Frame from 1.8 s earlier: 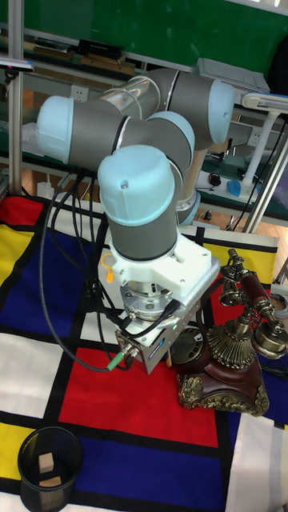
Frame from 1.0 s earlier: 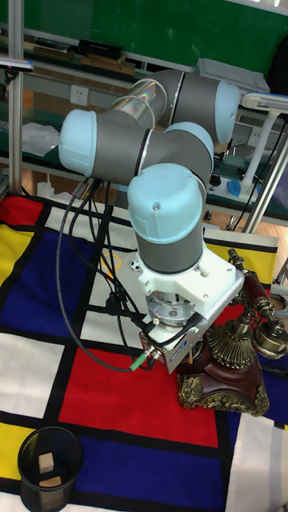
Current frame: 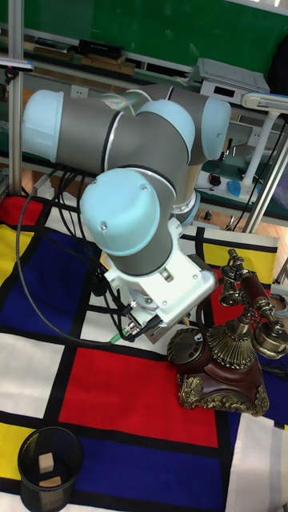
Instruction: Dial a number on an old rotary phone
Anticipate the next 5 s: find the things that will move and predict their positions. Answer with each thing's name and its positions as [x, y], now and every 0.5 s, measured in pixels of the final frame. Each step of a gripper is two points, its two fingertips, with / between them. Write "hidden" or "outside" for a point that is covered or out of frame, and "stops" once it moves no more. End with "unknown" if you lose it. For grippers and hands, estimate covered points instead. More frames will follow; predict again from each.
wooden stick: [183, 316] [177, 334] [168, 359] [159, 382] [155, 382] [152, 382] [157, 367] [172, 340] [182, 327] [188, 322] [188, 320]
robot gripper: [180, 320]/[185, 316] [175, 339]/[180, 336] [165, 364]/[171, 362] [156, 388]/[163, 386] [152, 388]/[159, 385] [149, 387]/[155, 384] [154, 373]/[160, 370] [169, 346]/[175, 343] [179, 332]/[185, 330] [186, 327]/[191, 324] [187, 325]/[192, 322]

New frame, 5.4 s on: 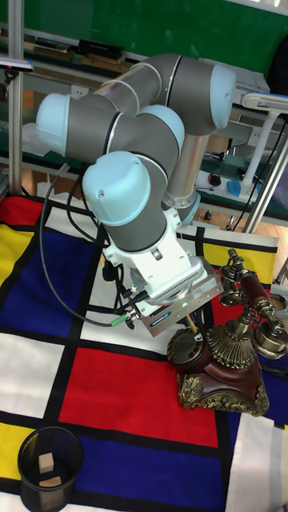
wooden stick: [189, 319] [190, 328] [192, 338] [191, 343] [181, 339] [172, 335] [170, 330] [180, 324] [190, 319] [191, 320] [190, 325]
robot gripper: [188, 323]/[193, 321] [189, 333]/[195, 330] [191, 343]/[197, 340] [190, 348]/[196, 345] [180, 344]/[186, 342] [170, 341]/[176, 339] [168, 336]/[174, 334] [178, 329]/[184, 327] [189, 323]/[194, 321] [190, 325]/[196, 322] [189, 330]/[195, 328]

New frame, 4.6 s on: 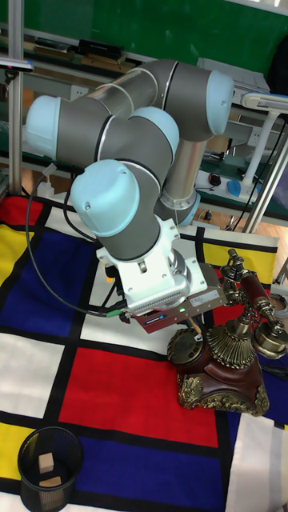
wooden stick: [191, 320] [189, 326] [187, 332] [182, 336] [174, 339] [166, 341] [161, 340] [174, 334] [193, 326] [193, 323] [194, 319]
robot gripper: [191, 325]/[196, 323] [189, 331]/[195, 329] [187, 338]/[193, 336] [181, 342]/[187, 340] [173, 345]/[178, 343] [164, 347]/[170, 345] [159, 347]/[165, 345] [172, 340]/[178, 338] [192, 332]/[198, 330] [193, 328]/[198, 326] [194, 325]/[199, 322]

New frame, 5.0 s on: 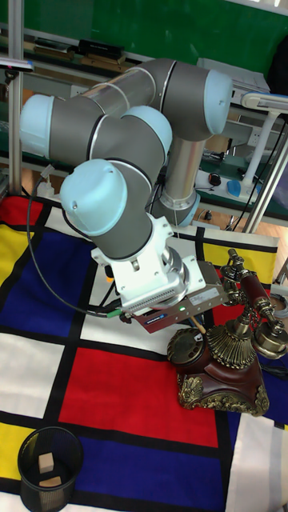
wooden stick: [194, 319] [193, 322] [192, 326] [191, 328] stops
robot gripper: [194, 325]/[199, 322] [193, 328]/[198, 325] [192, 331]/[197, 328] [191, 333]/[196, 331] stops

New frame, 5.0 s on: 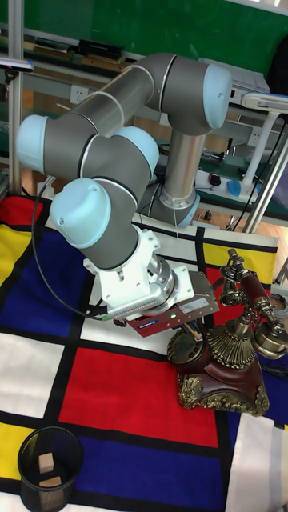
wooden stick: [189, 327] [189, 328] [190, 329] [190, 332] [188, 334] [186, 335] [182, 337] [178, 334] [174, 329] [182, 324] [185, 321]
robot gripper: [189, 332]/[195, 329] [190, 333]/[195, 330] [190, 334]/[195, 332] [190, 337]/[196, 335] [188, 339]/[194, 336] [186, 341]/[191, 338] [182, 342]/[187, 339] [177, 338]/[183, 336] [173, 332]/[179, 329] [181, 327]/[186, 324] [184, 324]/[189, 321]

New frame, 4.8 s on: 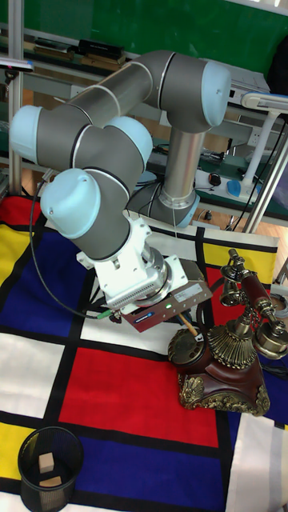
wooden stick: [186, 322] [184, 320] [181, 319] [179, 318] [182, 319] [185, 320] [189, 323] [193, 329] [193, 329] [193, 328] [192, 326]
robot gripper: [184, 325]/[190, 322] [182, 324]/[187, 320] [180, 322]/[184, 319] [177, 321]/[182, 317] [180, 322]/[185, 318] [183, 323]/[188, 319] [186, 326]/[192, 323] [191, 332]/[197, 329] [192, 333]/[197, 329] [191, 331]/[196, 328] [190, 330]/[196, 326]

